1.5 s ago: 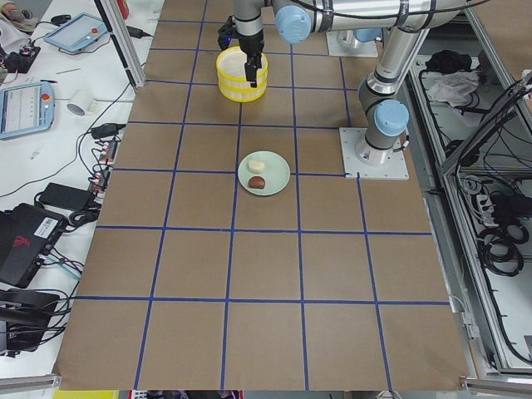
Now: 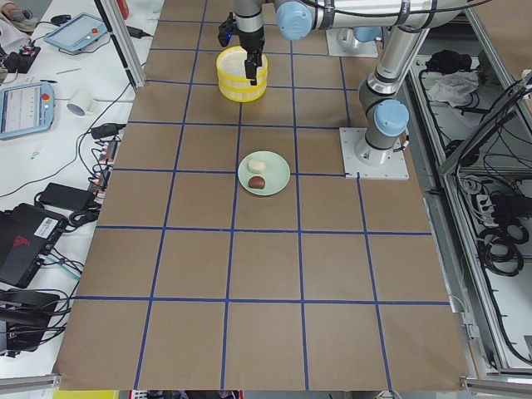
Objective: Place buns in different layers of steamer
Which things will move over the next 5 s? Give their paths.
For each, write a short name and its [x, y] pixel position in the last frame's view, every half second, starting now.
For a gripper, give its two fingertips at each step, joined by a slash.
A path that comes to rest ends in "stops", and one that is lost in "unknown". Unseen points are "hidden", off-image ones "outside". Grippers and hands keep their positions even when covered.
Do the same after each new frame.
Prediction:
robot's left gripper: [254, 85]/[259, 68] [252, 98]/[258, 81] [250, 121]/[255, 103] [249, 145]/[254, 126] [247, 158]/[253, 141] [247, 165]/[253, 149] [247, 168]/[253, 151] [248, 170]/[254, 154] [250, 172]/[255, 157] [253, 168]/[254, 164] [251, 156]/[252, 153]
robot's right gripper: outside outside outside outside outside outside [254, 1]/outside [243, 15]/[249, 5] [242, 14]/[248, 3] [250, 5]/outside [251, 4]/outside

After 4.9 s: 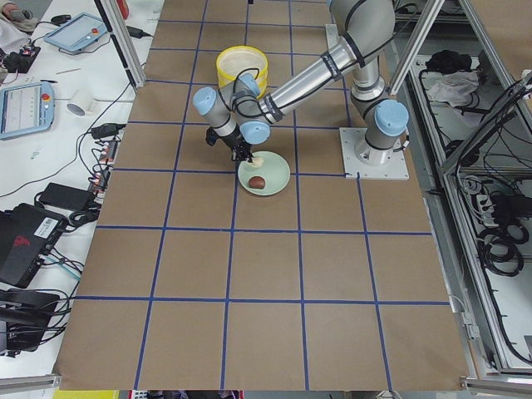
white bun: [255, 161] [253, 148] [251, 135] [249, 121] [249, 117] [252, 105] [255, 90] [257, 85] [258, 80] [256, 74] [250, 67]
yellow steamer layer with white liner: [242, 67] [242, 67] [242, 67] [242, 67] [242, 67] [242, 67] [242, 67] [241, 61] [241, 55] hidden hidden
yellow steamer layer: [243, 81] [243, 81] [243, 81] [243, 81] [243, 81] [243, 81] [243, 81] [238, 81] [234, 82] stops
robot's left gripper: [252, 161]/[252, 159] [249, 139]/[250, 138] [247, 125]/[247, 124] [246, 120]/[247, 119] [246, 115]/[247, 114] [248, 108]/[248, 106] [252, 91]/[252, 90] [253, 86]/[253, 85] [254, 82]/[255, 80] [257, 70]/[257, 69] [246, 66]/[247, 65]
robot's right gripper: [251, 4]/outside [251, 4]/outside [251, 5]/outside [247, 10]/outside [240, 33]/[246, 23] [239, 51]/[245, 41] [241, 53]/[246, 45] [244, 52]/[245, 51] [244, 45]/[245, 44] [252, 24]/[252, 23] outside

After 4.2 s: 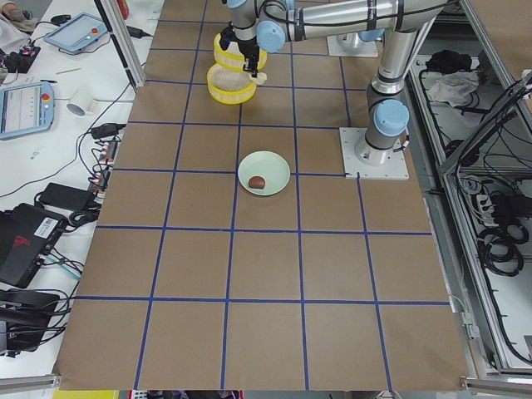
white bun: [258, 78] [253, 70] [245, 67] [235, 69] [232, 72] [232, 74] [230, 77] [226, 82] [224, 84] [224, 84] hidden
yellow steamer layer with white liner: [240, 52] hidden hidden [271, 1] [272, 1] [273, 1] [272, 1] [269, 1] [258, 11] [240, 29] [232, 43]
robot's left gripper: [255, 77]/[255, 76] [254, 67]/[254, 66] [241, 66]/[241, 64] [230, 68]/[231, 67] [229, 73]/[230, 70] [228, 76]/[231, 60] [228, 75]/[231, 59] [229, 74]/[233, 57] [231, 79]/[237, 63] [235, 97]/[241, 80] [236, 124]/[241, 105]
robot's right gripper: [247, 37]/[247, 36] [256, 10]/[256, 9] outside outside outside outside outside outside outside [247, 9]/[247, 7] [238, 26]/[239, 24]

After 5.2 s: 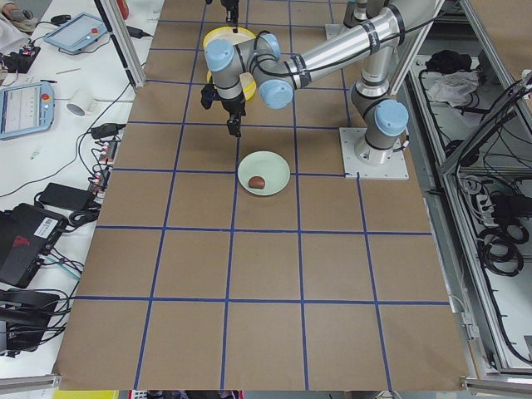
brown bun: [257, 182] [257, 182] [257, 182] [257, 182] [257, 182] [257, 182] [258, 181] [258, 181] [257, 174] [253, 155] [249, 125]
yellow steamer layer with white liner: [229, 48] [231, 57] [233, 64] [232, 66] stops
robot's left gripper: [240, 137]/[244, 117] [251, 160]/[254, 140] [253, 174]/[256, 155] [252, 181]/[255, 162] [253, 184]/[256, 166] [254, 184]/[257, 169] [255, 185]/[257, 171] [257, 181]/[258, 176] [256, 176]/[257, 174] [251, 154]/[252, 152] [245, 120]/[245, 119]
robot's right gripper: [237, 33]/[237, 32] [237, 44]/[237, 43] [237, 48]/[238, 47] [236, 50]/[236, 48] [235, 51]/[235, 50] [235, 51]/[235, 50] [235, 52]/[235, 50] [235, 52]/[235, 50] [232, 54]/[234, 48] [229, 41]/[233, 29] [241, 5]/outside

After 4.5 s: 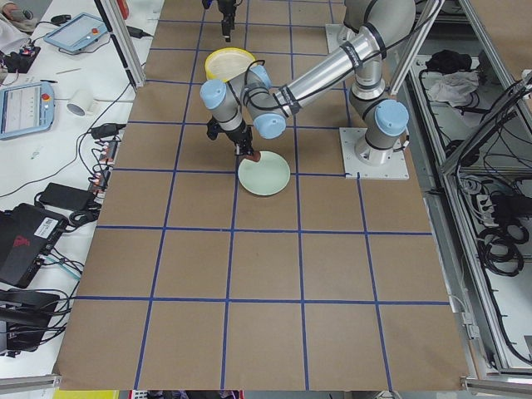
brown bun: [253, 156] [249, 127] [245, 97] [242, 67] [237, 66] [232, 64] [228, 65] [226, 70] [224, 74] stops
robot's left gripper: [252, 155]/[252, 153] [245, 121]/[245, 120] [246, 87]/[247, 86] [241, 66]/[241, 65] [235, 57]/[235, 55] [230, 59]/[230, 57] [229, 66]/[230, 51] [232, 61]/[233, 42] [236, 61]/[239, 44] [240, 67]/[246, 51] [242, 85]/[248, 68]
robot's right gripper: [229, 42]/[233, 30] [240, 6]/outside outside stops

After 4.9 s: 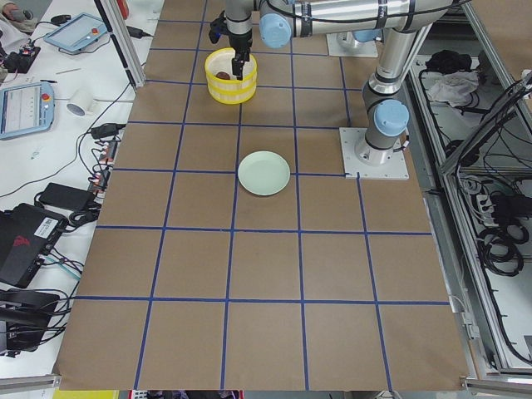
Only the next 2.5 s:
robot's left gripper: [240, 80]/[247, 63] [252, 89]/[256, 71] [259, 89]/[260, 71] stops

